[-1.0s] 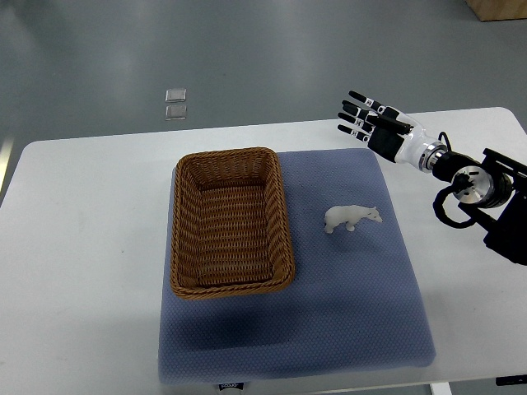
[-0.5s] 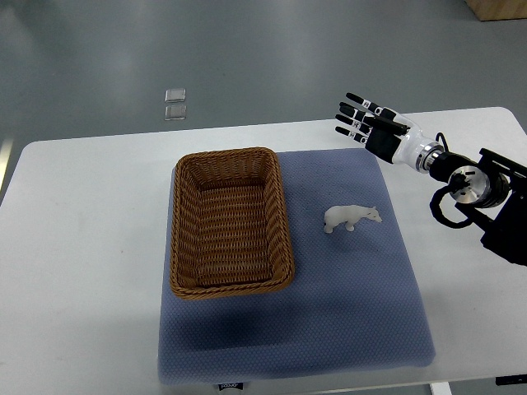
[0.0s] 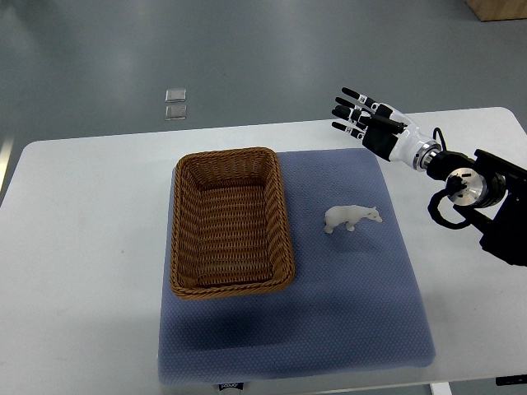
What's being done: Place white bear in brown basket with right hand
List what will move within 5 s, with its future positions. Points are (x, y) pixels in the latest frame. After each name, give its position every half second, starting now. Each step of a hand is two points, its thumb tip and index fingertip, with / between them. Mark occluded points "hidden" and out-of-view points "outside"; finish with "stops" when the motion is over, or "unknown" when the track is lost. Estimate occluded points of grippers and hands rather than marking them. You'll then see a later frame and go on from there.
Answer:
white toy bear: (352, 217) (352, 217) (352, 217) (352, 217) (352, 217) (352, 217) (351, 214) (330, 178) (274, 177) (231, 203) (237, 215)
right robot hand: (360, 119)/(343, 90) (345, 130)/(335, 95) (321, 167)/(314, 123) (333, 207)/(303, 155) (351, 232)/(314, 186) (349, 232)/(317, 196) (345, 226)/(322, 204) (324, 188)/(304, 174) (270, 187)/(247, 173) (229, 213)/(204, 198) (234, 225)/(210, 211)

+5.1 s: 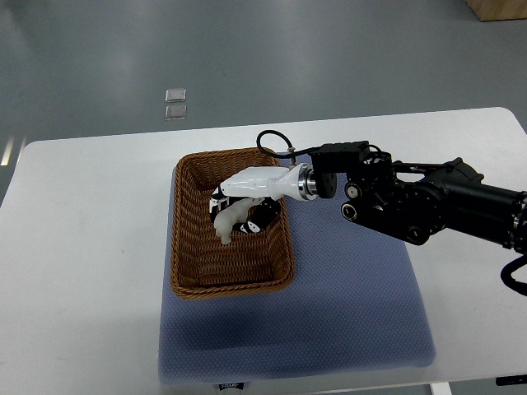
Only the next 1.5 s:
white toy bear: (238, 217) (236, 227) (235, 233) (235, 233)
right robot hand: (236, 227)/(212, 214) (248, 186)/(219, 143) (272, 152)/(250, 100) (305, 133)/(302, 97)

